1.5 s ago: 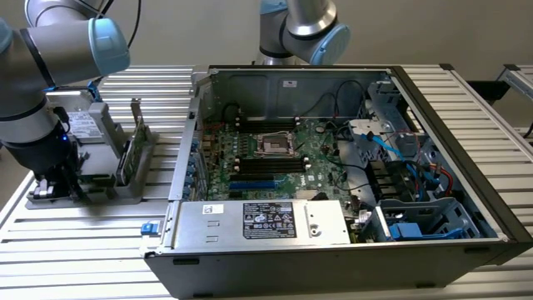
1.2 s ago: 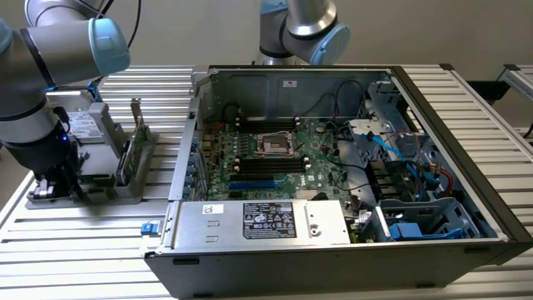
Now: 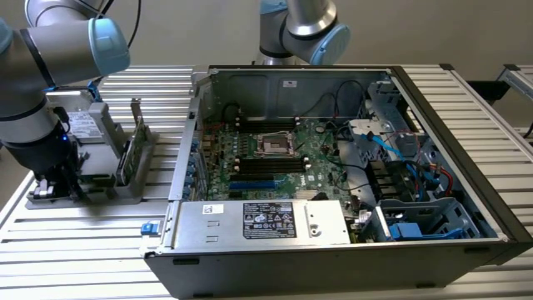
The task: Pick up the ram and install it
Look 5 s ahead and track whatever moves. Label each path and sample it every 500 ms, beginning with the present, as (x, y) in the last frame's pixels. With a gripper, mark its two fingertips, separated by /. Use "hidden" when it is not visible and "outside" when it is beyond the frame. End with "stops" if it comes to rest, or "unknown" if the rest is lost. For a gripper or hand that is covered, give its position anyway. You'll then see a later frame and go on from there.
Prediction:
green RAM stick: (69, 195) (68, 194) (67, 192) (66, 190) (64, 187) (62, 184) (59, 181) (55, 176) (54, 171) (55, 167) (58, 162)
gripper: (75, 195)/(75, 196) (74, 194)/(74, 195) (73, 192)/(73, 194) (72, 191)/(71, 192) (70, 188)/(69, 190) (67, 185)/(66, 187) (64, 181)/(63, 183) (61, 177)/(60, 179) (60, 172)/(59, 173) (62, 168)/(62, 170) (64, 164)/(63, 166)

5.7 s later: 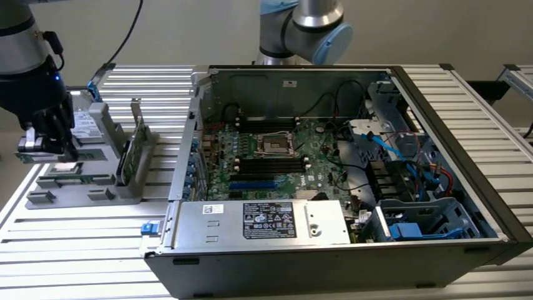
green RAM stick: (62, 156) (68, 152) (75, 148) (82, 144) (90, 139) (98, 134) (107, 129) (117, 124) (129, 119) (142, 114) (156, 109)
gripper: (70, 157)/(69, 159) (78, 153)/(78, 155) (85, 149)/(85, 151) (93, 145)/(92, 146) (100, 140)/(100, 142) (109, 135)/(109, 137) (119, 130)/(119, 132) (130, 125)/(130, 127) (141, 120)/(141, 122) (154, 115)/(154, 117) (168, 111)/(168, 113)

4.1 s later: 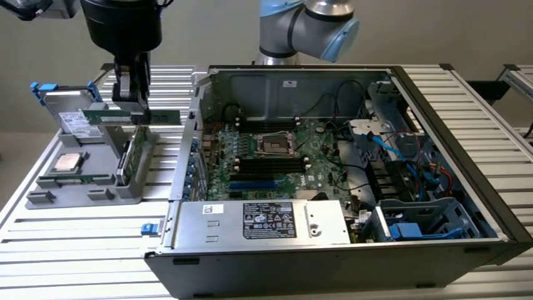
green RAM stick: (132, 118) (145, 113) (159, 109) (174, 105) (190, 102) (207, 100) (223, 98) (237, 98) (251, 99) (263, 102) (268, 105)
gripper: (144, 119)/(143, 121) (157, 114)/(157, 116) (171, 111)/(171, 112) (186, 107)/(186, 109) (201, 103)/(201, 105) (217, 101)/(217, 103) (232, 100)/(233, 102) (246, 100)/(247, 102) (260, 101)/(260, 103) (272, 103)/(272, 105) (278, 107)/(278, 108)

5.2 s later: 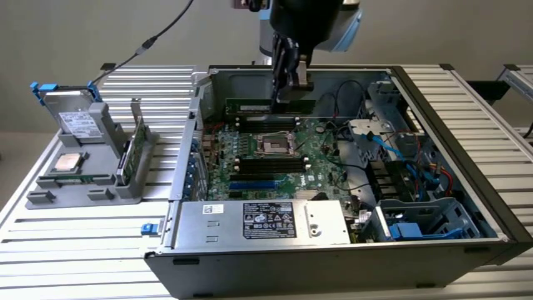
green RAM stick: (271, 107) (271, 108) (271, 109) (273, 109) (274, 108) (276, 107) (279, 109) (281, 111) (281, 114) (276, 118) (275, 120)
gripper: (278, 108)/(278, 110) (278, 111)/(278, 112) (278, 111)/(279, 113) (281, 111)/(281, 113) (283, 109)/(283, 111) (284, 109)/(284, 110) (285, 110)/(286, 112) (289, 113)/(289, 114) (287, 116)/(288, 117) (282, 119)/(282, 121) (281, 122)/(281, 124)

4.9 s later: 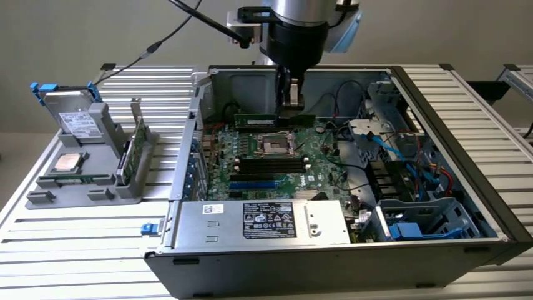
green RAM stick: (275, 120) (276, 120) (276, 121) (276, 122) (275, 125) (275, 127) (275, 130) (274, 133) (274, 136) (274, 139) (273, 142)
gripper: (281, 122)/(281, 123) (281, 121)/(281, 122) (281, 121)/(281, 122) (281, 123)/(282, 125) (281, 126)/(282, 128) (281, 128)/(281, 130) (280, 131)/(280, 132) (280, 134)/(280, 135) (279, 137)/(279, 138) (279, 140)/(279, 141) (278, 143)/(278, 144)

